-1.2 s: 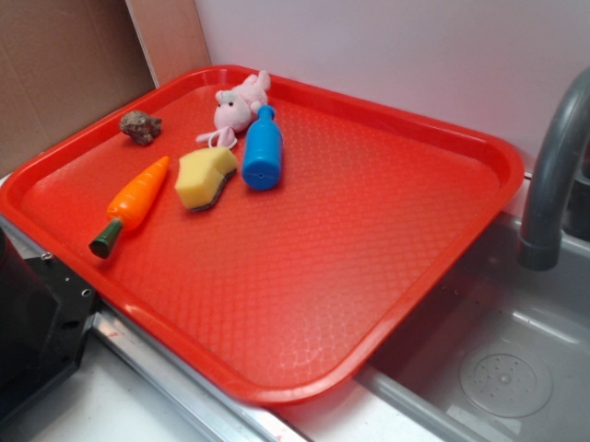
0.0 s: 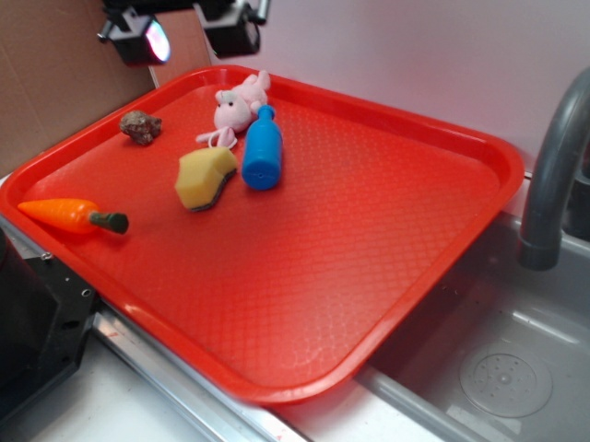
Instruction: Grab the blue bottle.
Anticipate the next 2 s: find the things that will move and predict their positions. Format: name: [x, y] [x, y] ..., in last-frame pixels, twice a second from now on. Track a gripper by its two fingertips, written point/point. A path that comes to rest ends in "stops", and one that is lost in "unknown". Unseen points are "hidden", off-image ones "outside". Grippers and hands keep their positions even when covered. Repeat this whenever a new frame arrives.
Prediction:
blue bottle: [263, 151] [272, 150] [277, 144] [237, 70] [198, 2]
robot's right gripper: [165, 63]/[237, 54] [234, 133]/[299, 132] [258, 164]/[311, 166] [272, 83]/[320, 95] outside

